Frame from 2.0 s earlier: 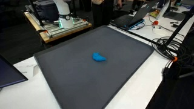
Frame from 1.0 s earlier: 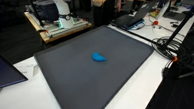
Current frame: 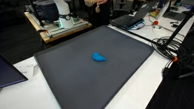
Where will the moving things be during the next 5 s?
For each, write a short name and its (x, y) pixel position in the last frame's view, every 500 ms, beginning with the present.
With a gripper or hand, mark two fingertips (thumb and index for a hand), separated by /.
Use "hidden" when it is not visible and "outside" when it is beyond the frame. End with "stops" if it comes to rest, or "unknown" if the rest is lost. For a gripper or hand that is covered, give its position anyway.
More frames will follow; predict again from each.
human hand on the left: outside outside outside outside outside (102, 1)/(104, 4) (101, 3)/(103, 10) outside outside outside outside
human hand on the right: (98, 2)/(98, 4) (92, 1)/(91, 2) outside outside (104, 6)/(105, 10) (111, 9)/(112, 11) (113, 7)/(114, 9) (114, 6)/(115, 8) (112, 5)/(112, 7) (114, 5)/(115, 7) outside

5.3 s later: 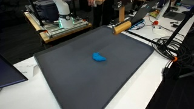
wooden hand roller: (122, 23) (110, 41) (109, 43) (109, 45) (109, 46) (108, 48) (106, 50) (104, 51) (100, 47) (99, 43) (99, 43)
gripper: (118, 4)/(125, 1) (107, 27)/(114, 25) (107, 28)/(114, 26) (106, 31)/(113, 30) (107, 31)/(114, 32) (108, 37)/(116, 37) (107, 40)/(114, 41) (103, 36)/(110, 38) (99, 30)/(106, 31) (100, 26)/(106, 28) (104, 26)/(110, 29)

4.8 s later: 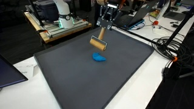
wooden hand roller: (99, 41) (100, 45) (101, 48) (102, 48) (104, 48) (103, 50) (100, 51) (98, 50) (95, 50) (97, 52) (101, 54)
human hand on the right: (119, 7)/(120, 9) outside outside outside outside outside outside (115, 6)/(115, 8) (114, 6)/(114, 8) stops
gripper: (102, 25)/(108, 27) (107, 29)/(111, 32) (109, 34)/(113, 38) (109, 35)/(114, 39) (111, 30)/(117, 35) (108, 32)/(115, 36) (98, 35)/(106, 37) (93, 36)/(101, 35) (86, 38)/(94, 35) (88, 43)/(95, 38) (91, 49)/(97, 43)

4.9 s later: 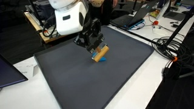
wooden hand roller: (100, 53) (104, 57) (109, 60) (108, 63) (107, 66) (106, 62) (105, 54) (101, 48) (99, 45) (97, 39) (101, 31)
gripper: (90, 47)/(96, 41) (94, 55)/(99, 48) (98, 59)/(102, 52) (95, 64)/(100, 58) (93, 63)/(98, 57) (91, 59)/(96, 52) (90, 47)/(95, 41) (88, 38)/(93, 33) (88, 33)/(94, 29) (89, 24)/(95, 22) (94, 14)/(102, 12)

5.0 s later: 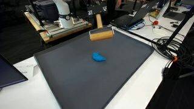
wooden hand roller: (101, 31) (104, 41) (101, 44) (98, 43) (95, 39) (97, 34) (101, 31) (101, 31) (102, 32) (104, 35) (103, 38)
gripper: (94, 14)/(102, 12) (102, 28)/(108, 27) (100, 30)/(106, 30) (98, 29)/(104, 29) (95, 24)/(101, 25) (95, 18)/(101, 20) (98, 15)/(104, 16) (99, 15)/(104, 16) (99, 15)/(104, 16) (102, 21)/(107, 21) (99, 24)/(104, 23)

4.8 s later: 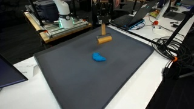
wooden hand roller: (104, 36) (102, 40) (100, 44) (99, 48) (100, 51) (100, 54) stops
gripper: (100, 22)/(105, 22) (95, 27)/(101, 25) (94, 30)/(100, 29) (95, 36)/(101, 34) (96, 40)/(102, 39) (96, 42)/(102, 40) stops

